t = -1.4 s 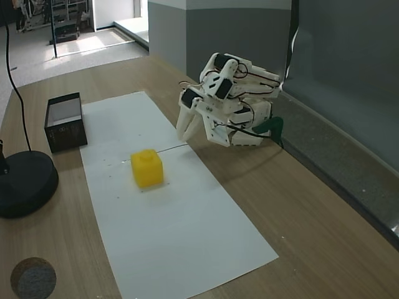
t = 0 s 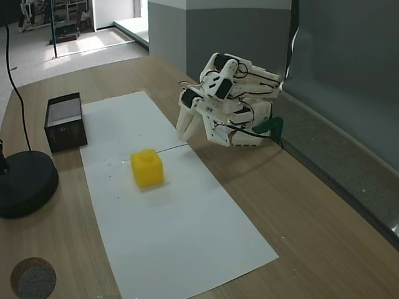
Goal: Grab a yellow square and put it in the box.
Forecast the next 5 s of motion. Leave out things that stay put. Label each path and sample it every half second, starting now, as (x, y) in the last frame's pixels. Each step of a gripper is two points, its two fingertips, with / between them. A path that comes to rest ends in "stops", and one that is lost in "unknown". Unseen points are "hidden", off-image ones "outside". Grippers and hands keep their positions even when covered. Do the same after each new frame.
yellow block: (147, 168) (147, 168) (147, 168) (147, 168) (147, 168) (142, 161) (118, 123) (93, 85) (74, 79) (67, 103) (67, 117)
gripper: (181, 141)/(181, 141) (173, 138)/(173, 137) (167, 91)/(147, 61) (176, 114)/(140, 115) (169, 143)/(133, 156) (167, 157)/(132, 173) (162, 163)/(148, 168) (99, 87)/(85, 81) (79, 86)/(69, 79) (73, 105)/(64, 99) (77, 110)/(61, 101)

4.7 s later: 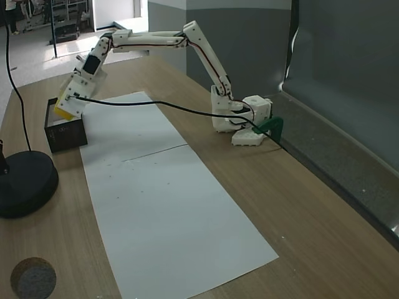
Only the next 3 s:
yellow block: (65, 108) (67, 124) stops
gripper: (74, 108)/(60, 99) (77, 95)/(76, 95) (166, 25)/(166, 25) (194, 47)/(194, 47) (164, 91)/(164, 91) (151, 127)/(151, 127) (174, 140)/(174, 140)

